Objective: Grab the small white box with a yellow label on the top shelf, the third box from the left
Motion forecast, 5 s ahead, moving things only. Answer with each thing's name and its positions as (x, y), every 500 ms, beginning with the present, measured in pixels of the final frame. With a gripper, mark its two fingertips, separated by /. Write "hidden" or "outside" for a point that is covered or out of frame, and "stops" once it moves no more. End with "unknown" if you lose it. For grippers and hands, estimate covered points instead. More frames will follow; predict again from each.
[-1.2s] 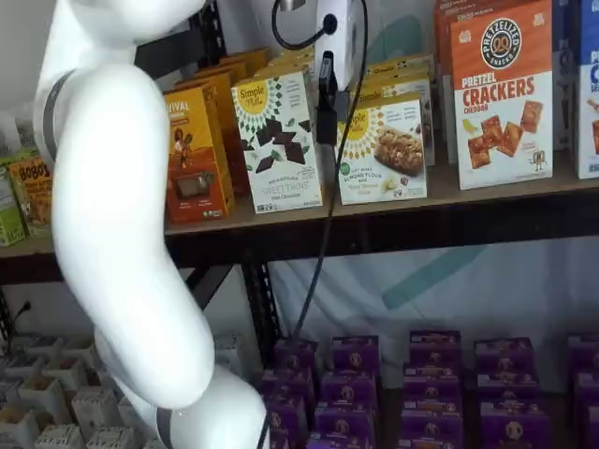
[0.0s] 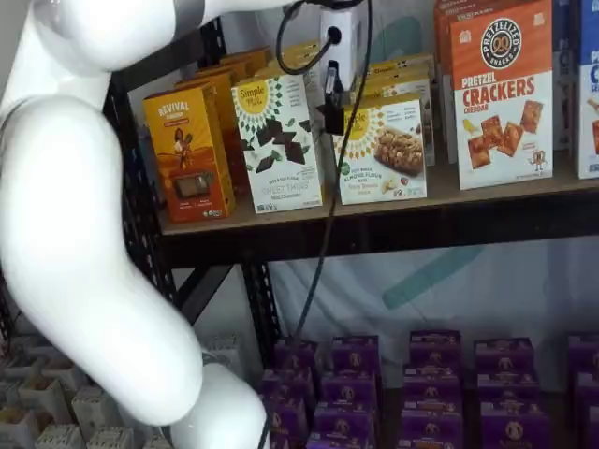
small white box with yellow label: (379, 150) (379, 150) (379, 150) (379, 150) (379, 150) (378, 150) (378, 150) (377, 151) (366, 161) (349, 177) (336, 190)
gripper: (336, 132)/(347, 91) (358, 133)/(366, 95) (366, 145)/(373, 118) (366, 146)/(373, 121) (365, 148)/(371, 127) (366, 148)/(371, 131) (367, 146)/(371, 132) (368, 146)/(371, 134) (358, 145)/(362, 133) (341, 160)/(345, 147) (320, 191)/(325, 178)

